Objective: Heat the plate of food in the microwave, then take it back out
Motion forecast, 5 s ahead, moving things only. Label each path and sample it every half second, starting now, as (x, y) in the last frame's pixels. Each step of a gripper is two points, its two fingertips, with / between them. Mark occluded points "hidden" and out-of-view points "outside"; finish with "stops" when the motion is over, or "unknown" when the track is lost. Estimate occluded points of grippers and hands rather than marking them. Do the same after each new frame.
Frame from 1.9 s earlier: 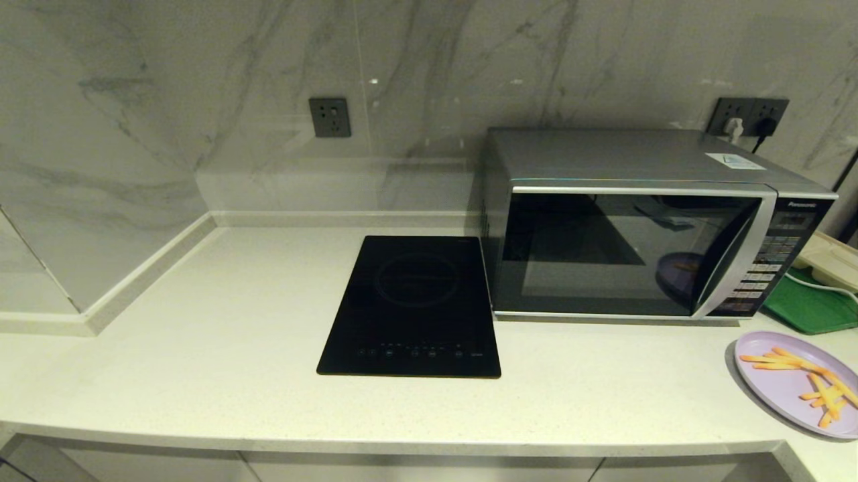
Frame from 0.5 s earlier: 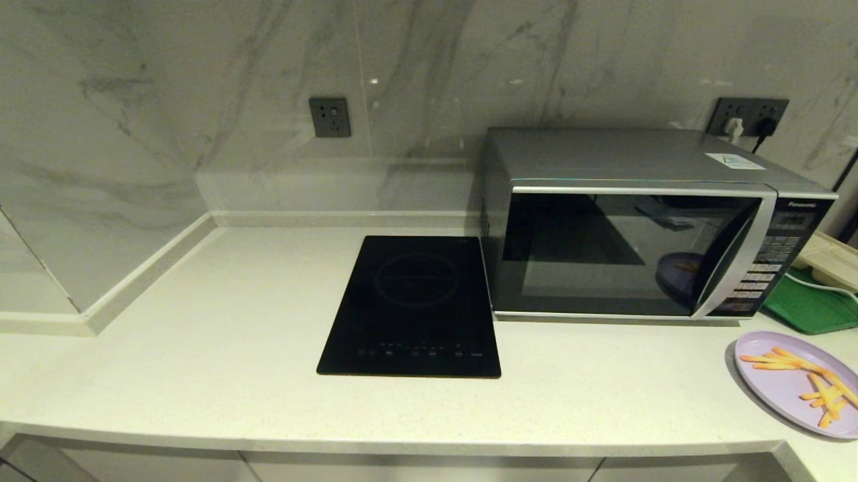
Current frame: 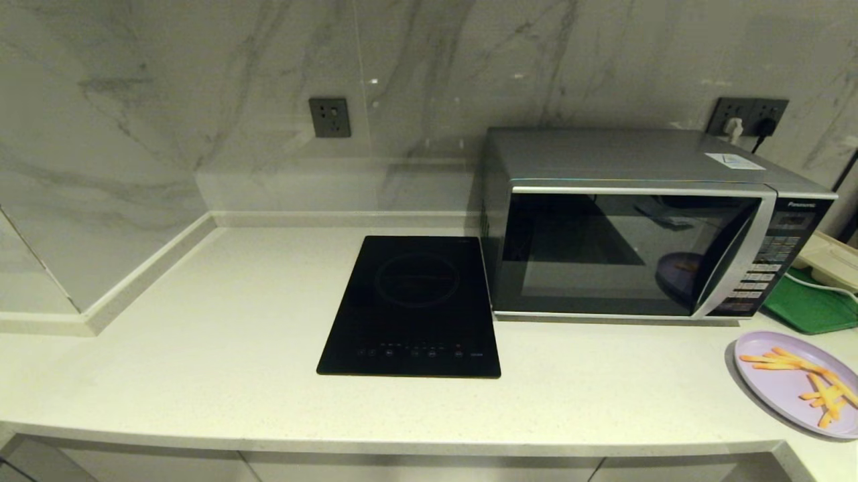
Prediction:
silver-framed glass microwave door: (623, 253) (623, 253) (623, 253) (623, 253) (623, 253) (623, 253) (623, 253) (626, 254) (629, 255) (633, 256) (649, 268)
robot's right gripper: outside outside (857, 252)/outside (770, 291)/outside (729, 288)/(814, 288) (714, 271)/(793, 276) (727, 267)/(806, 274) (739, 270)/(818, 281) (744, 271)/(821, 289) (751, 278)/(832, 299) (753, 285)/(843, 302)

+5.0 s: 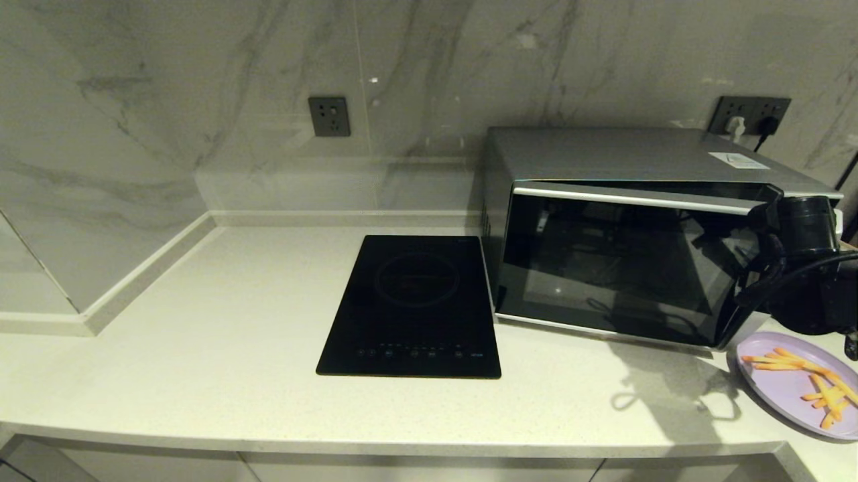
silver-framed glass microwave door: (649, 268) (649, 268) (649, 268) (649, 268) (649, 268) (649, 268) (649, 268) (651, 291) (655, 322) (644, 350) (604, 364)
robot's right gripper: (753, 285)/(843, 302) (695, 272)/(785, 275) (733, 216)/(827, 227) (752, 193)/(786, 199) (755, 171)/(757, 172) (754, 182)/(756, 183) (746, 193)/(748, 194) (743, 211)/(745, 212) (769, 261)/(771, 261) (786, 321)/(787, 321) (722, 378)/(723, 377)

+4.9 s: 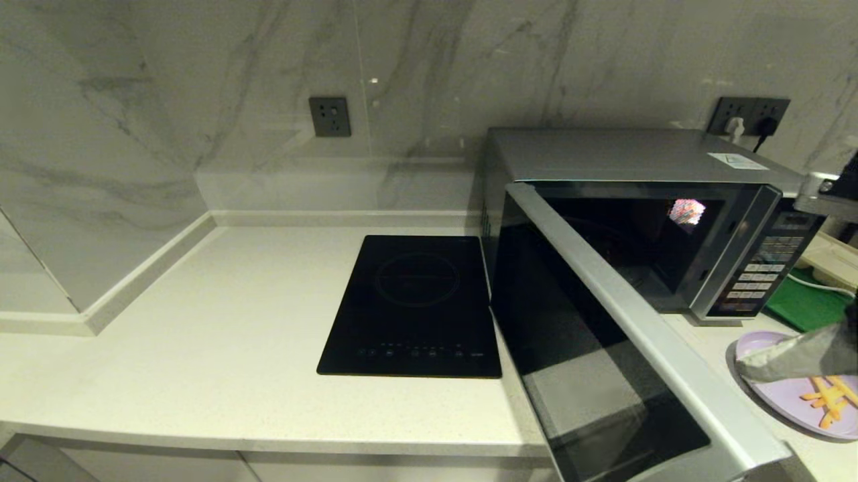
silver-framed glass microwave door: (617, 366) (567, 361) (549, 360) (554, 361) stops
robot's right gripper: (745, 367)/(746, 366) (670, 385)/(671, 384) (648, 387)/(649, 386) (619, 392)/(620, 390) (611, 399)/(612, 398) (666, 345)/(668, 344) outside outside outside (850, 405)/outside outside

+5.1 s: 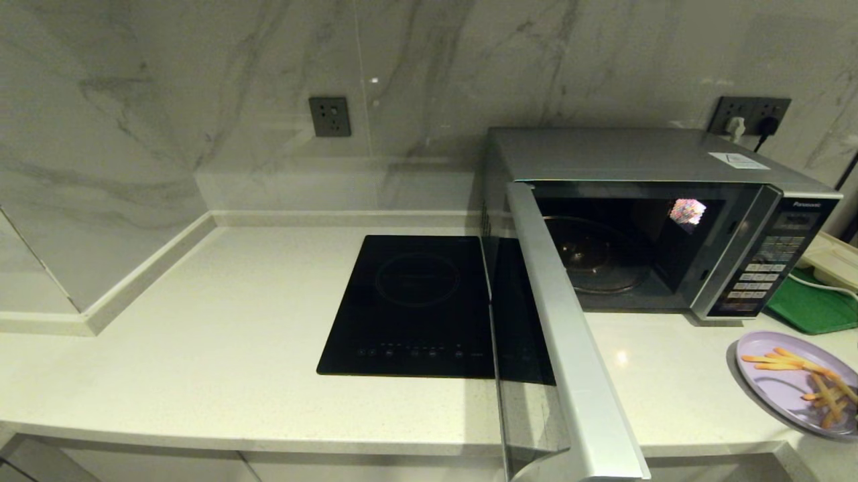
purple plate of fries: (807, 384) (807, 384) (807, 384) (807, 384) (816, 391) (825, 397) (820, 399) (798, 395) (770, 387) (736, 370) (691, 336)
robot's right gripper: outside outside (857, 432)/outside (853, 436)/outside (857, 442)/outside outside outside outside (855, 440)/(856, 442) (811, 424)/(813, 426) (761, 382)/(763, 384)

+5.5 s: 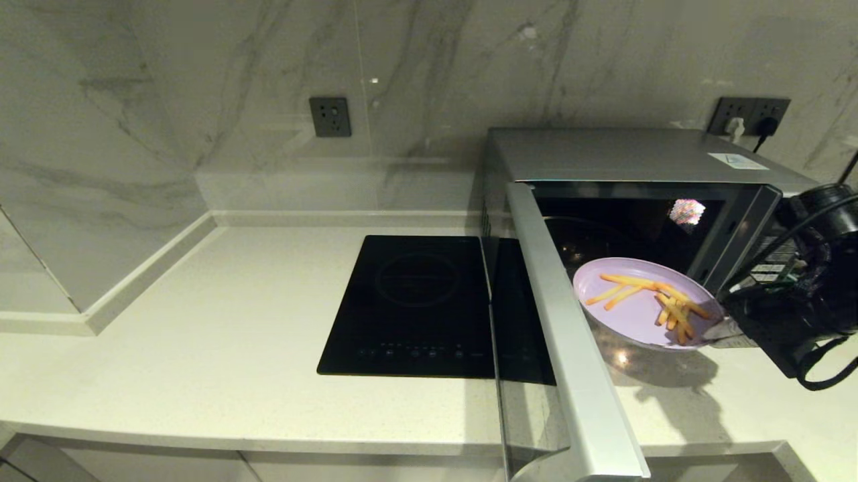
purple plate of fries: (649, 304) (609, 286) (598, 273) (587, 266) (581, 258) stops
robot's right gripper: (712, 339)/(713, 340) (664, 317)/(665, 318) (648, 300)/(649, 301) (632, 292)/(633, 293) (625, 285)/(626, 286) stops

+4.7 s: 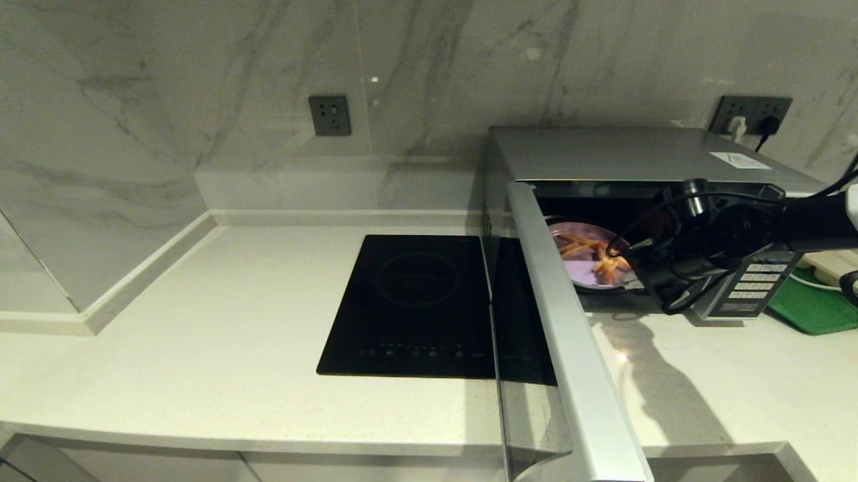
silver-framed glass microwave door: (560, 361) (560, 361) (560, 361) (560, 361) (560, 361) (560, 361) (560, 361) (560, 361) (562, 362) (582, 365) (633, 361)
robot's right gripper: (629, 280)/(630, 281) (623, 268)/(636, 287) (626, 247)/(649, 283) (638, 279)/(664, 313) (711, 315)/(712, 316) (729, 318)/(731, 319) (668, 236)/(670, 237) (539, 293)/(542, 294) (518, 317)/(521, 317) (555, 327)/(558, 327) (637, 331)/(640, 331)

